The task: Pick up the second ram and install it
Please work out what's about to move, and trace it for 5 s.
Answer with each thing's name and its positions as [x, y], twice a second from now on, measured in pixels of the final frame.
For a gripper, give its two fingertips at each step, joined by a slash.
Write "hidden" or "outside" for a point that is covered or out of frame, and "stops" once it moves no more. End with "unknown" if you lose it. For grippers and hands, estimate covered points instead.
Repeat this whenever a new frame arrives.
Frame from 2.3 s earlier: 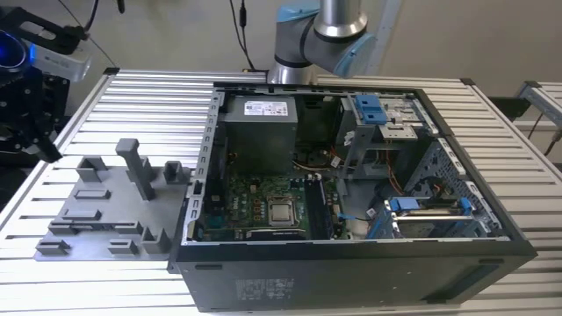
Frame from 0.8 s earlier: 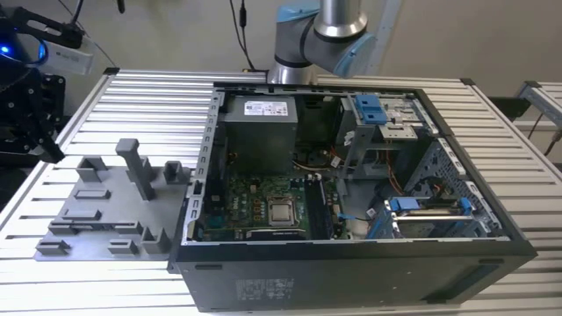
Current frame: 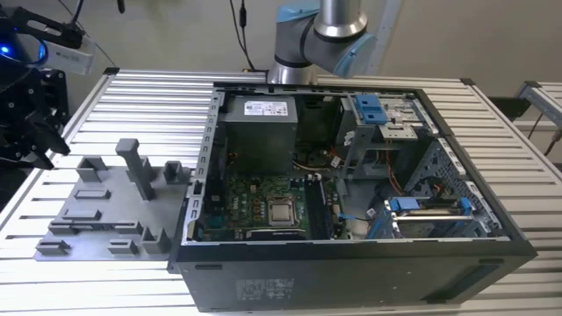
gripper: [62, 156]/[51, 167] [66, 149]/[44, 173] [68, 147]/[42, 174] [68, 147]/[43, 175] [69, 149]/[44, 176] [70, 150]/[45, 178] [72, 152]/[47, 180] [73, 154]/[49, 182] [74, 157]/[51, 184] [77, 160]/[54, 188] [79, 165]/[57, 192]

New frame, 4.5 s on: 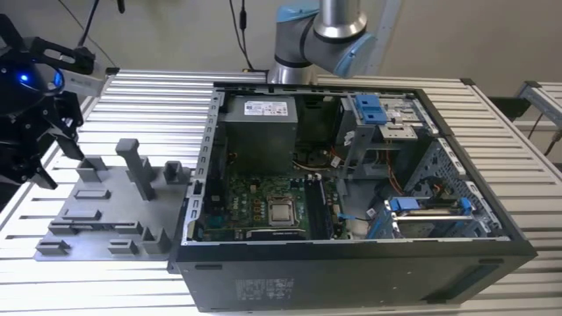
gripper: [77, 160]/[54, 188] [79, 165]/[57, 192] [82, 169]/[60, 196] [83, 172]/[62, 199] [83, 175]/[63, 202] [83, 179]/[65, 206] [83, 181]/[66, 208] [83, 181]/[66, 208] [84, 182]/[67, 209] stops

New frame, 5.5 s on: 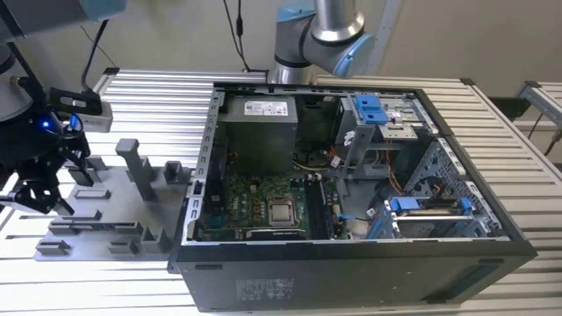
gripper: [87, 187]/[70, 214] [87, 188]/[71, 215] [88, 189]/[72, 216] [89, 191]/[73, 218] [90, 193]/[74, 219] [91, 194]/[76, 221] [92, 196]/[77, 222] [93, 198]/[79, 224] [94, 199]/[80, 226] stops

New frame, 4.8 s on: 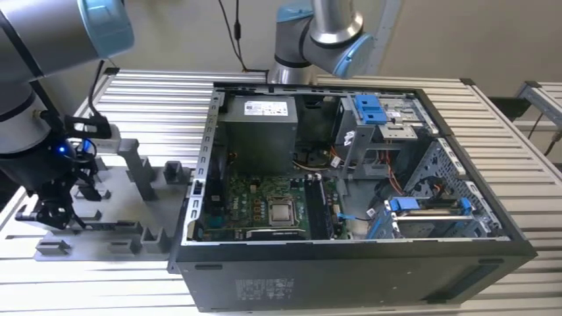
gripper: [95, 202]/[82, 228] [96, 204]/[83, 230] [97, 205]/[85, 231] [98, 208]/[85, 234] [98, 210]/[87, 236] [99, 213]/[88, 239] [99, 213]/[89, 239] [98, 219]/[91, 234] [96, 223]/[94, 229] stops

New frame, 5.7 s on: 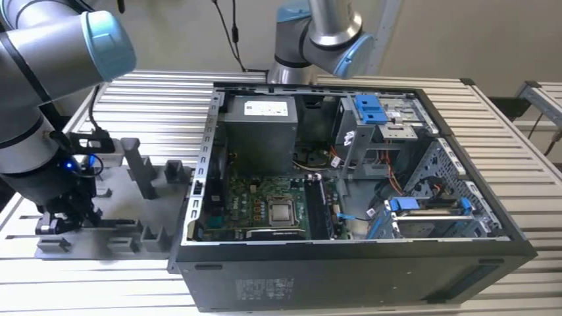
gray RAM stick: [94, 224] [93, 222] [91, 219] [90, 217] [89, 214] [87, 211] [86, 209] [84, 206] [82, 203] [81, 200] [79, 197]
gripper: [95, 224]/[94, 226] [93, 222]/[92, 225] [92, 220]/[90, 223] [89, 217]/[89, 220] [87, 215]/[86, 217] [85, 212]/[84, 214] [83, 209]/[82, 212] [81, 207]/[80, 209] [79, 204]/[78, 207] [77, 202]/[76, 204] [75, 198]/[74, 201]

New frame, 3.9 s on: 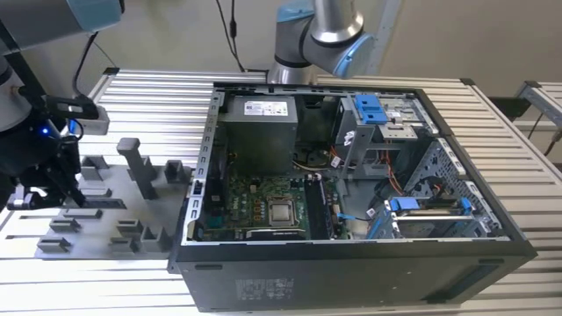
gray RAM stick: [83, 204] [81, 201] [79, 198] [77, 195] [75, 191] [73, 188] [71, 186] [69, 183] [68, 181] [64, 177] [61, 173]
gripper: [80, 205]/[79, 207] [78, 202]/[77, 205] [76, 199]/[74, 202] [73, 196]/[72, 198] [70, 192]/[69, 194] [68, 190]/[67, 192] [67, 188]/[65, 190] [65, 185]/[63, 187] [63, 183]/[62, 185] [60, 179]/[59, 182] [58, 175]/[56, 178]

